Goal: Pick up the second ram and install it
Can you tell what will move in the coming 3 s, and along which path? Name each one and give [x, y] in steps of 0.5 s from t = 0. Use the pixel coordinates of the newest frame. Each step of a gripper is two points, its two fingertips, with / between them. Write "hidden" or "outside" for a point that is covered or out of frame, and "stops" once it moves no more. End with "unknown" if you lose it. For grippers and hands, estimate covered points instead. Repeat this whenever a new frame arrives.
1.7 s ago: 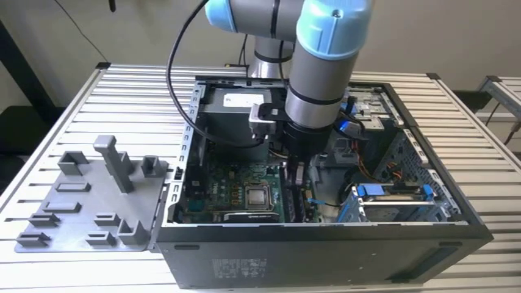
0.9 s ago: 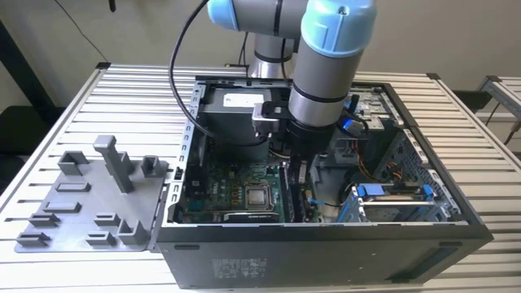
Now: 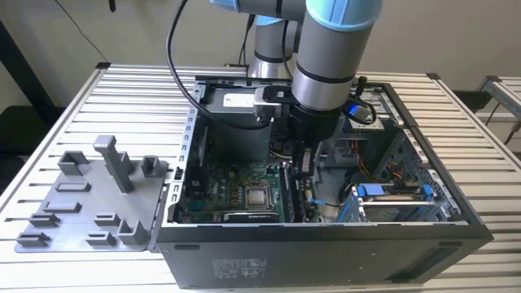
gripper: [297, 175]/[297, 176] [296, 177]/[296, 178] [295, 180]/[295, 181] [295, 183]/[295, 183] [294, 186]/[294, 186] [294, 187]/[294, 187] [295, 180]/[295, 180]

